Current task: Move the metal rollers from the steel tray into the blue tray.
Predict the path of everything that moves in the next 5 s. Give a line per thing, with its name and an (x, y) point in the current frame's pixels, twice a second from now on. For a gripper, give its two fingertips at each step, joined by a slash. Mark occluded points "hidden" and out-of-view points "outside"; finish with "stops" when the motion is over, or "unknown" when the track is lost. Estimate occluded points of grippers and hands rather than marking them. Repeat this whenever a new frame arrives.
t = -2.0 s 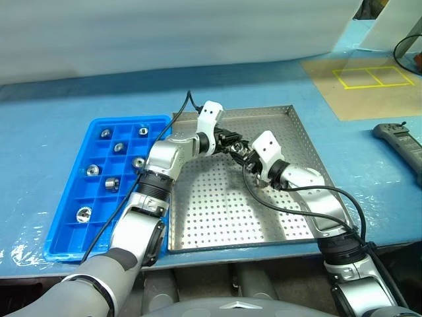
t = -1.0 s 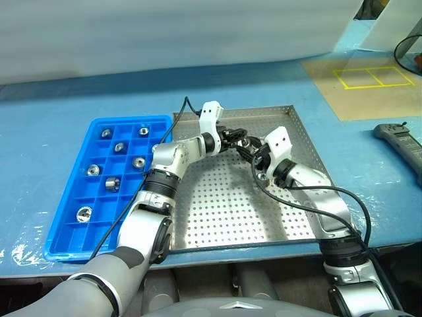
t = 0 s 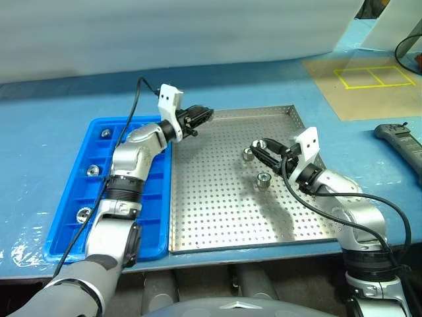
metal roller: (208, 116) (191, 125) (166, 141) (145, 171) (122, 193) (115, 202) (115, 207) (121, 212) (121, 214) (120, 215) (117, 217)
metal roller: (259, 145) (256, 149) (246, 153) (232, 152) (225, 149) (224, 148) (224, 147) (224, 147) (213, 147) (212, 153) (219, 158)
metal roller: (264, 180) (266, 181) (270, 183) (276, 185) (281, 187) (283, 188) (285, 189) (285, 190) (283, 187) (281, 187) hidden
left gripper: (205, 108)/(214, 111) (189, 116)/(199, 125) (164, 131)/(175, 142) (142, 161)/(154, 172) (118, 184)/(132, 192) (111, 193)/(125, 200) (111, 198)/(125, 205) (110, 183)/(137, 195) (129, 146)/(158, 161) (142, 136)/(168, 152) (154, 132)/(178, 150)
right gripper: (251, 147)/(263, 139) (247, 152)/(259, 142) (239, 156)/(248, 146) (225, 155)/(234, 145) (219, 153)/(227, 142) (217, 152)/(226, 141) (218, 152)/(226, 141) (218, 152)/(226, 141) (206, 152)/(215, 140) (205, 157)/(213, 145) (212, 162)/(219, 150)

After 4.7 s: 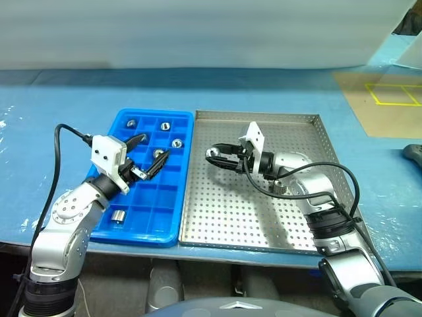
metal roller: (118, 216) (116, 217) (115, 218) hidden hidden hidden hidden hidden hidden (110, 223) hidden
metal roller: (213, 154) (223, 161) (235, 167) (241, 171) (237, 171) (236, 170) (236, 170) (235, 170) (234, 170) (239, 173) (245, 174)
metal roller: (280, 187) hidden hidden hidden (267, 181) (263, 182) (263, 183) (260, 179) (255, 172) (232, 156) (207, 154)
left gripper: (145, 135)/(169, 151) (160, 131)/(183, 148) (182, 131)/(202, 150) (203, 136)/(219, 158) (211, 138)/(225, 161) (215, 137)/(227, 162) (212, 137)/(224, 161) (203, 135)/(217, 158) (193, 132)/(208, 155) (167, 148)/(186, 170) (152, 161)/(174, 183)
right gripper: (206, 158)/(213, 146) (216, 165)/(224, 153) (224, 172)/(236, 157) (233, 176)/(249, 157) (248, 180)/(264, 163) (258, 182)/(267, 171) (254, 182)/(265, 171) (249, 180)/(262, 168) (245, 175)/(257, 166) (223, 161)/(233, 149) (198, 161)/(207, 146)

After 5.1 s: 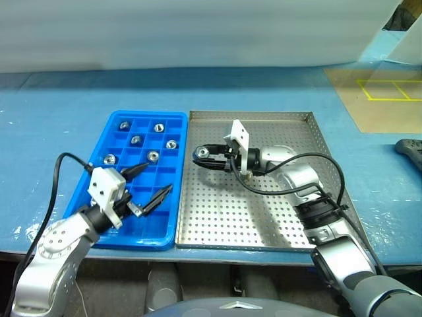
metal roller: hidden (122, 213) (127, 210) (129, 208) (130, 208) hidden hidden hidden hidden hidden hidden
metal roller: (246, 174) hidden hidden (262, 176) (262, 176) (260, 176) (251, 174) (243, 171) (238, 171) (225, 157) (196, 153)
metal roller: (202, 153) (177, 162) (166, 176) (156, 185) (157, 189) (155, 190) hidden hidden hidden hidden (142, 196)
metal roller: hidden hidden hidden (283, 164) (283, 164) (282, 164) hidden (256, 155) (255, 155) hidden hidden
left gripper: (149, 163)/(172, 185) (131, 190)/(158, 209) (129, 190)/(159, 208) (129, 188)/(160, 205) (131, 185)/(161, 202) (141, 177)/(168, 196) (161, 160)/(184, 181) (180, 149)/(200, 170) (187, 146)/(205, 168) (180, 149)/(199, 170) (160, 161)/(183, 181)
right gripper: (193, 161)/(202, 146) (169, 171)/(179, 155) (160, 185)/(167, 167) (151, 195)/(157, 174) (151, 201)/(153, 172) (167, 183)/(172, 154) (203, 165)/(215, 144) (226, 169)/(242, 152) (231, 176)/(245, 163) (219, 163)/(231, 153) (191, 161)/(201, 148)

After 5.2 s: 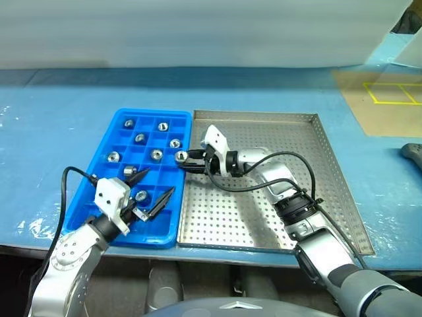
metal roller: hidden (125, 210) (127, 209) hidden hidden hidden hidden (115, 219) (124, 212) (129, 208) (129, 209)
metal roller: (181, 157) (173, 170) (175, 169) (173, 175) (166, 177) hidden (161, 179) (166, 178) (176, 176) (181, 174) (181, 174)
metal roller: (142, 196) (151, 191) (152, 191) (152, 190) hidden hidden hidden hidden (148, 192) (154, 190) (154, 190)
metal roller: hidden (277, 161) (279, 162) (279, 162) hidden (254, 156) (224, 151) (198, 162) (181, 179) (174, 198) (173, 209)
left gripper: (150, 168)/(175, 187) (139, 178)/(166, 195) (143, 170)/(169, 188) (163, 156)/(186, 176) (182, 148)/(202, 169) (187, 147)/(206, 169) (176, 149)/(196, 169) (137, 158)/(163, 173) (126, 182)/(153, 201) (130, 192)/(156, 215) (134, 190)/(159, 214)
right gripper: (177, 166)/(187, 152) (169, 178)/(177, 163) (174, 175)/(182, 158) (199, 162)/(210, 145) (230, 151)/(245, 140) (244, 157)/(255, 148) (215, 155)/(227, 146) (190, 170)/(200, 155) (175, 190)/(182, 170) (171, 212)/(174, 188) (171, 221)/(169, 195)

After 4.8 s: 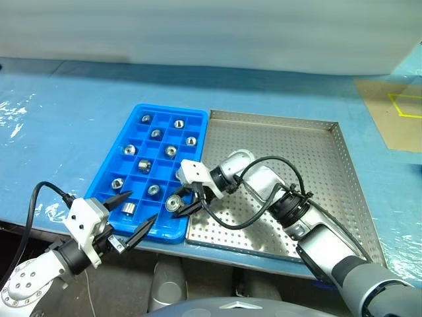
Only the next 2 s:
metal roller: (173, 203) (173, 219) (166, 222) (159, 226) (154, 228)
left gripper: (132, 192)/(158, 215) (138, 189)/(162, 213) (156, 171)/(178, 192) (174, 153)/(194, 172) (187, 141)/(206, 158)
right gripper: (171, 217)/(173, 193) (171, 228)/(164, 199) (196, 201)/(199, 179) (221, 175)/(235, 158) (239, 162)/(258, 149)

